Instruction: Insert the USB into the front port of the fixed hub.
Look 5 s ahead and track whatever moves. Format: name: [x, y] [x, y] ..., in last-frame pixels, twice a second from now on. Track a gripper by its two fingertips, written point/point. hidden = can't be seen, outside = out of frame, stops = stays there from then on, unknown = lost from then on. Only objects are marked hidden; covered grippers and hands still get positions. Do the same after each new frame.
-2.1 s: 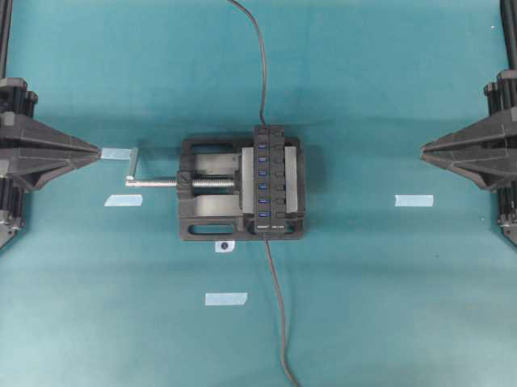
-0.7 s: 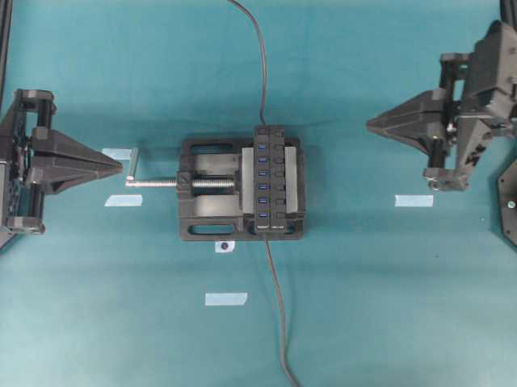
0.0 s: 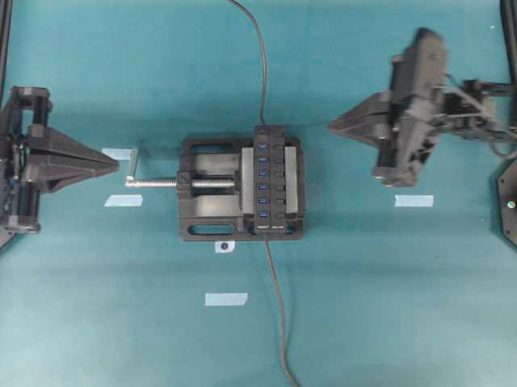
robot's left gripper: [100, 152]/[99, 154] [81, 151]/[81, 153] [79, 150]/[78, 153] stops
robot's right gripper: [332, 124]/[332, 124] [300, 124]/[300, 124] [293, 119]/[293, 119] [281, 118]/[281, 118] [275, 120]/[275, 120] [277, 127]/[279, 118] [265, 141]/[275, 100] [256, 141]/[265, 103] [258, 138]/[264, 108] [259, 129]/[260, 123] [259, 129]/[260, 124]

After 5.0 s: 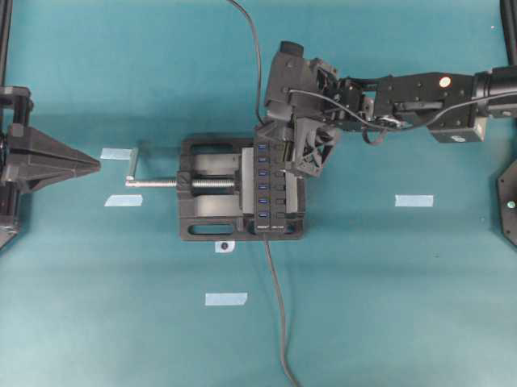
black USB plug with cable: [262, 127] [263, 129] [266, 147] [270, 168] [270, 177] [264, 190] [262, 200] [262, 204] stops
robot's right gripper: [259, 129]/[260, 124] [261, 132]/[262, 127] [265, 144]/[266, 138] [266, 168]/[267, 162] [267, 178]/[267, 172] [260, 191]/[261, 185] [258, 201]/[259, 195] [255, 203]/[256, 198] stops

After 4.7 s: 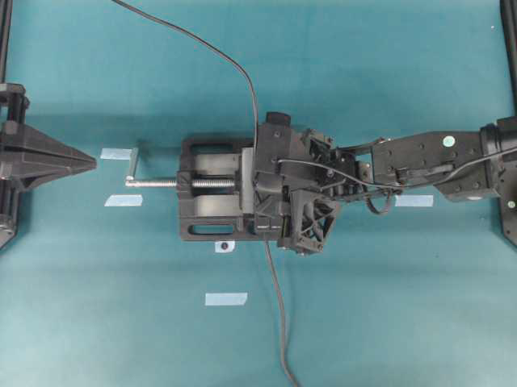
robot's right gripper: [256, 205]/[257, 200] [257, 206]/[257, 200] [257, 208]/[258, 202] [258, 209]/[259, 204] [261, 208]/[262, 202] [264, 207]/[265, 201] [264, 211]/[265, 205] stops

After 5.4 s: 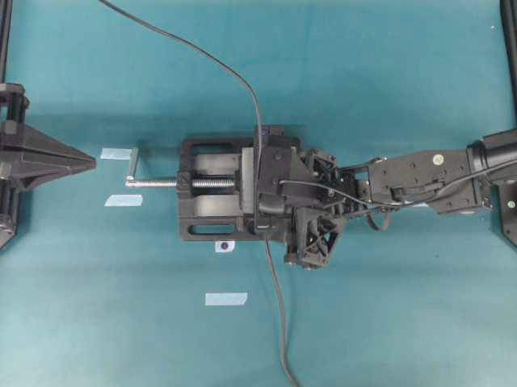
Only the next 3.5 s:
robot's right gripper: [264, 238]/[268, 202] [263, 238]/[268, 198] [261, 226]/[267, 186] [265, 220]/[272, 179] [270, 220]/[276, 179] stops

